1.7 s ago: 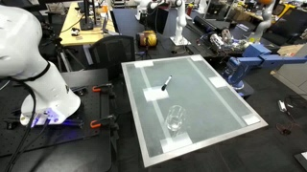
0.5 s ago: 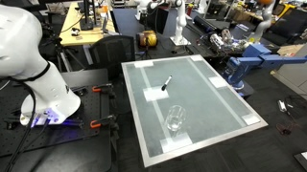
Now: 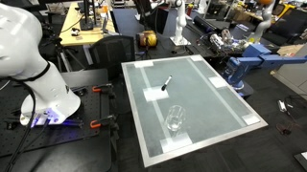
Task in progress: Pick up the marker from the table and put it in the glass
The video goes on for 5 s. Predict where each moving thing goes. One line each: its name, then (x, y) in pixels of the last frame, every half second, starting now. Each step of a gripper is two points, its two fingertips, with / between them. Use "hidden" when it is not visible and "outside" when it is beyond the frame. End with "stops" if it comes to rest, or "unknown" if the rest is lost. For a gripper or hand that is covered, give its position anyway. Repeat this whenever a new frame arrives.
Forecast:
gripper: (150, 21)/(142, 13) (161, 41)/(151, 33) (164, 53)/(154, 45) (163, 62)/(153, 54) (163, 63)/(153, 55) (164, 70)/(154, 62) (168, 76)/(156, 69) (173, 79)/(160, 73) (176, 80)/(163, 74) (177, 81)/(164, 76) (176, 82)/(166, 78)

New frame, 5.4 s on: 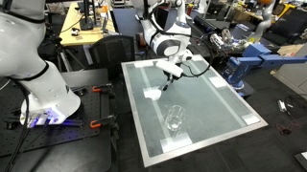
black and white marker: (168, 83) (168, 81) (170, 78) (171, 75) (169, 74) (167, 72) (171, 73) (176, 76) (180, 76) (183, 74) (187, 73)
gripper: (173, 82)/(169, 80) (171, 82)/(169, 80) (175, 78)/(172, 76) (177, 74)/(175, 72) (173, 71)/(171, 69) (171, 71)/(170, 69) (179, 76)/(178, 74) (186, 78)/(185, 77) (184, 76)/(184, 75) (186, 73)/(187, 72) (190, 71)/(192, 70)

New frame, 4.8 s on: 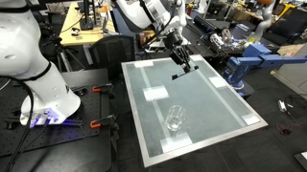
black and white marker: (185, 73) (190, 73) (191, 74) (190, 76) (190, 77) (184, 84) (178, 92) (177, 100) (188, 99) (188, 102) (184, 107)
gripper: (188, 72)/(189, 71) (193, 71)/(195, 71) (192, 73)/(195, 72) (191, 74)/(194, 73) (190, 76)/(194, 75) (184, 82)/(189, 81) (177, 91)/(182, 91) (176, 99)/(181, 98) (187, 98)/(192, 97) (188, 102)/(192, 101) (184, 106)/(188, 106)

